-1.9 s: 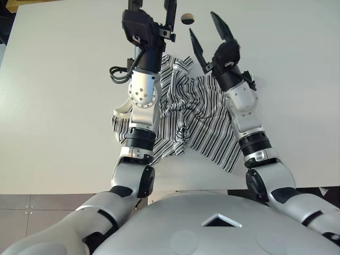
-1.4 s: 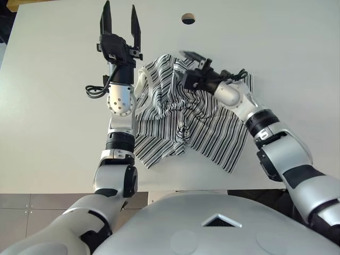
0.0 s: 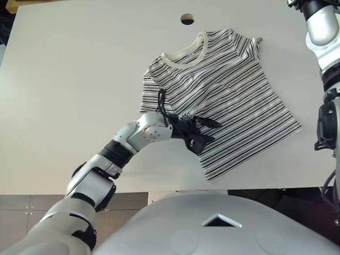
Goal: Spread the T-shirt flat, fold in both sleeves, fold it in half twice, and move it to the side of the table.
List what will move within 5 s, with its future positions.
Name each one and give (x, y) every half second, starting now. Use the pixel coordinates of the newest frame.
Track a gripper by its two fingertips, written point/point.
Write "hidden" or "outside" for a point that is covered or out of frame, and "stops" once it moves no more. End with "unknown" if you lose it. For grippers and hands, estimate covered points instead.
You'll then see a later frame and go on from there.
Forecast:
black and white striped T-shirt: (220, 99) (186, 128) (183, 129) (183, 129) (193, 117) stops
left gripper: (223, 126)/(216, 139) (166, 160)/(158, 175) (163, 148)/(158, 164) (144, 71)/(153, 94) (105, 76)/(120, 85) (117, 74)/(131, 82) (122, 85)/(134, 92) (130, 88)/(135, 91) (125, 85)/(133, 90) (118, 83)/(127, 89) (119, 84)/(125, 88)
right gripper: outside outside outside (189, 85)/(191, 67) (199, 71)/(201, 52) (185, 14)/(205, 0) (188, 7)/(209, 0) (188, 9)/(208, 0) (188, 9)/(208, 0) (188, 12)/(206, 0) (187, 16)/(203, 0)

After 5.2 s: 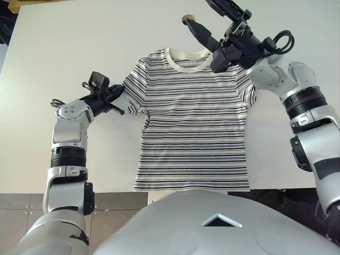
left gripper: (122, 85)/(125, 87) (132, 80)/(134, 81) (154, 79)/(156, 81) (170, 80)/(172, 82) (161, 55)/(168, 58) (140, 14)/(155, 19) (134, 6)/(150, 12) (133, 6)/(149, 11) (136, 7)/(151, 11) (142, 11)/(156, 16) (145, 16)/(159, 20)
right gripper: (186, 19)/(201, 0) (189, 21)/(202, 0) (198, 21)/(212, 0) (221, 14)/(240, 0) (240, 34)/(259, 25) (249, 72)/(262, 66) (252, 83)/(259, 79) (248, 80)/(250, 78) (230, 76)/(232, 74) (209, 81)/(212, 78) (201, 83)/(205, 79)

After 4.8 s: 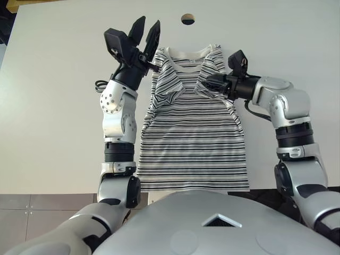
black and white striped T-shirt: (192, 123) (192, 123) (197, 109) (197, 109) (197, 110) (197, 110) (197, 116) (197, 122) (198, 127) (194, 105) (191, 89)
left gripper: (144, 16)/(159, 20) (146, 16)/(160, 20) (148, 20)/(161, 23) (143, 52)/(152, 71) (142, 138)/(138, 152) (151, 145)/(146, 159) (154, 158)/(150, 168) (156, 171)/(154, 177) (157, 171)/(155, 175) (146, 112)/(145, 115) (138, 70)/(139, 73)
right gripper: (201, 83)/(206, 79) (201, 82)/(205, 79) (211, 70)/(214, 65) (251, 54)/(261, 37) (261, 150)/(259, 137) (252, 160)/(248, 149) (252, 164)/(250, 155) (253, 167)/(252, 160) (255, 172)/(257, 166) (247, 108)/(249, 103) (239, 64)/(241, 60)

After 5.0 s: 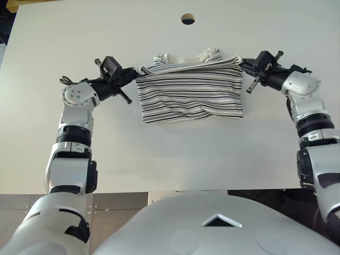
black and white striped T-shirt: (191, 89) (191, 88) (191, 88) (189, 88) (191, 102) (197, 111) (197, 112) (197, 112) (197, 112) (197, 112) (196, 115)
left gripper: (138, 70)/(139, 73) (135, 57)/(142, 63) (147, 30)/(157, 45) (166, 76)/(166, 82) (174, 87)/(171, 90) (177, 76)/(172, 82) (157, 119)/(153, 141) (163, 122)/(160, 143) (176, 126)/(172, 145) (178, 136)/(174, 144) (180, 139)/(176, 142)
right gripper: (239, 64)/(241, 60) (233, 52)/(242, 43) (232, 34)/(241, 21) (215, 79)/(216, 68) (201, 126)/(197, 116) (205, 127)/(203, 114) (253, 118)/(257, 95) (244, 130)/(242, 111) (231, 130)/(227, 113) (228, 130)/(223, 124) (227, 134)/(223, 129)

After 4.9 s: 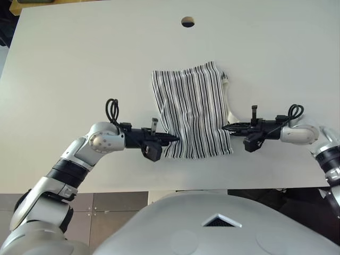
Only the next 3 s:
black and white striped T-shirt: (195, 113) (199, 126) (202, 139) (200, 129) (201, 125) (201, 125) (236, 88)
left gripper: (180, 139)/(176, 141) (179, 142)/(175, 146) (177, 145)/(173, 150) (173, 121)/(171, 127) (152, 86)/(160, 99) (123, 33)/(140, 40) (139, 32)/(157, 37)
right gripper: (226, 132)/(222, 127) (233, 140)/(230, 135) (241, 148)/(239, 142) (234, 122)/(233, 113) (233, 82)/(240, 75) (197, 123)/(199, 110) (237, 80)/(239, 70)

